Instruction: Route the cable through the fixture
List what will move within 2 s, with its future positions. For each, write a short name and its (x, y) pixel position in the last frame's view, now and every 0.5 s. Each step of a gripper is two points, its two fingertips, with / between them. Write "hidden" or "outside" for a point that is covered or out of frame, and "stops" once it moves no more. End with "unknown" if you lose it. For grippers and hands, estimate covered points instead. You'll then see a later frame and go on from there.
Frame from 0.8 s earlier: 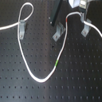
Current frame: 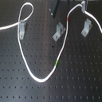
robot gripper: (84, 13)/(85, 11) (83, 18)/(85, 16) (83, 24)/(84, 22) (84, 24)/(86, 22) (85, 24)/(86, 22)

